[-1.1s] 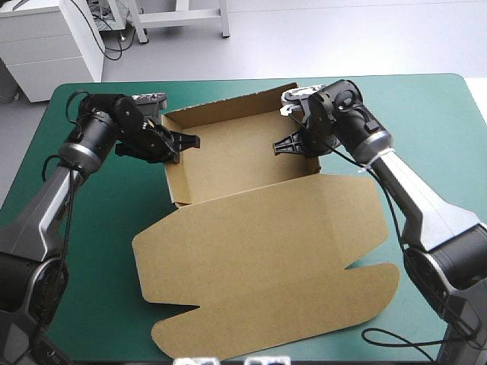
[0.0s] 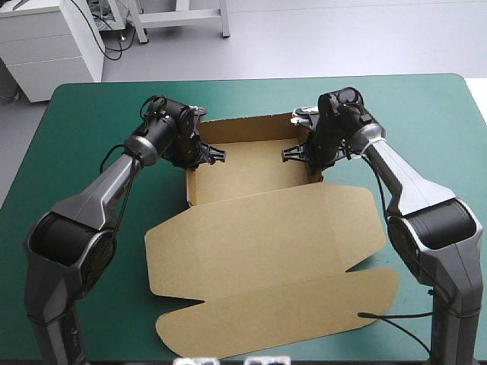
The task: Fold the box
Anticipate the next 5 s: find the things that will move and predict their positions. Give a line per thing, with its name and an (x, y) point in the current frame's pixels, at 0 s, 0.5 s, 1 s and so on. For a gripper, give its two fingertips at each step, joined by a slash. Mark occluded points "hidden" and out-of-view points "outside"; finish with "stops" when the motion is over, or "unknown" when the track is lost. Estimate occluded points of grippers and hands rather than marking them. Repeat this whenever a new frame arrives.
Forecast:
open cardboard box: (269, 239) (273, 237) (274, 236) (274, 236) (274, 236) (276, 237) (280, 238) (284, 239) (355, 198) (432, 180) (434, 186)
left gripper: (189, 168)/(196, 167) (189, 172)/(207, 174) (187, 155)/(207, 157) (183, 109)/(204, 111) (161, 111)/(180, 122) (130, 175)/(144, 203) (122, 221)/(135, 259) (114, 268)/(125, 314) (110, 277)/(121, 325) stops
right gripper: (310, 164)/(317, 163) (306, 169)/(324, 165) (300, 154)/(321, 149) (297, 122)/(316, 127) (298, 109)/(316, 122) (302, 127)/(318, 137) (308, 144)/(320, 148) (314, 160)/(322, 159) (382, 124)/(389, 122) outside (485, 148)/(485, 150)

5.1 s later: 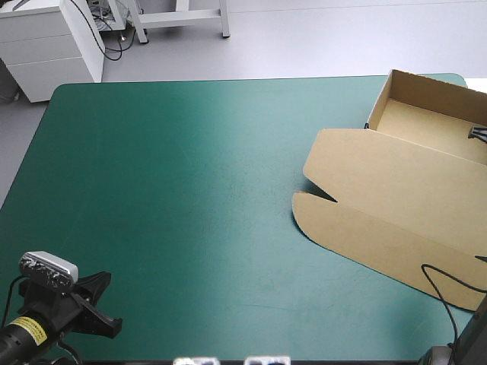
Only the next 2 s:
right gripper: (485, 148)/(485, 150) (485, 137)/(485, 140) (453, 90)/(470, 97) (382, 197)/(398, 167) (386, 273)/(406, 230)

